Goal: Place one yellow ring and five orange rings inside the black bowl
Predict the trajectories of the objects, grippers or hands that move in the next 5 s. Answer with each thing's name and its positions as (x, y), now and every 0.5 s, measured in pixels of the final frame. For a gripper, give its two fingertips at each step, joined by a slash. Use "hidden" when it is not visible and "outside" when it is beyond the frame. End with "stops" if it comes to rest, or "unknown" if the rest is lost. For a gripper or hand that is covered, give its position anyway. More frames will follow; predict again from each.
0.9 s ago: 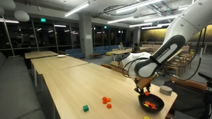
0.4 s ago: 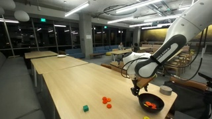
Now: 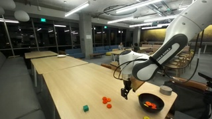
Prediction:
orange ring: (109, 106) (109, 106) (109, 106) (109, 106) (109, 106) (109, 106) (110, 106) (115, 101) (125, 95) (136, 94) (139, 92)
gripper: (134, 92)/(127, 99) (122, 97)/(115, 104) (117, 101)/(109, 107) (113, 103)/(105, 110) (113, 104)/(105, 110) (113, 103)/(105, 108) (112, 104)/(107, 108) (114, 102)/(111, 105) (128, 93)/(124, 95) (139, 94)/(135, 97) (141, 91)/(137, 93)

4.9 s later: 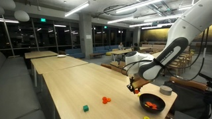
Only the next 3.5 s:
orange ring: (136, 92) (147, 95) (146, 102) stops
gripper: (139, 91)/(135, 93) (150, 93)/(146, 96) (146, 94)/(138, 98) (146, 84)/(137, 89) (150, 79)/(142, 83) (172, 77)/(163, 80) (183, 78)/(173, 83) (183, 78)/(173, 82)

